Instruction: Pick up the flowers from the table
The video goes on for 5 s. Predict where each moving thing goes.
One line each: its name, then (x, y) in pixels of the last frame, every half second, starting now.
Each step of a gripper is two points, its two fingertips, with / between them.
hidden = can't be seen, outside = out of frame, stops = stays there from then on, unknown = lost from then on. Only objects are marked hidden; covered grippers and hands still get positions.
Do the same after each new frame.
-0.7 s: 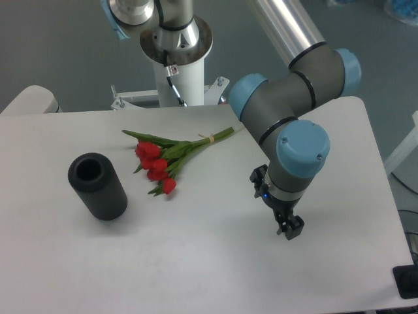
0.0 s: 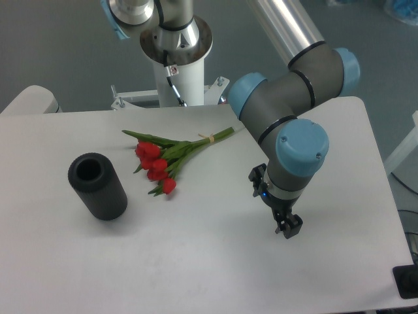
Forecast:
bouquet of red tulips: (179, 153) (179, 153) (179, 153) (179, 153) (179, 153) (179, 153) (179, 153) (184, 157) (194, 165) (215, 183) (231, 203)
gripper: (279, 229)/(259, 196) (271, 208)/(251, 176) (241, 175)/(224, 145) (220, 157)/(205, 129) (206, 157)/(190, 131) (197, 157)/(181, 132) (190, 151)/(183, 141) (192, 153)/(189, 149) (206, 162)/(203, 159) (228, 180)/(225, 176) (246, 201)/(242, 197)

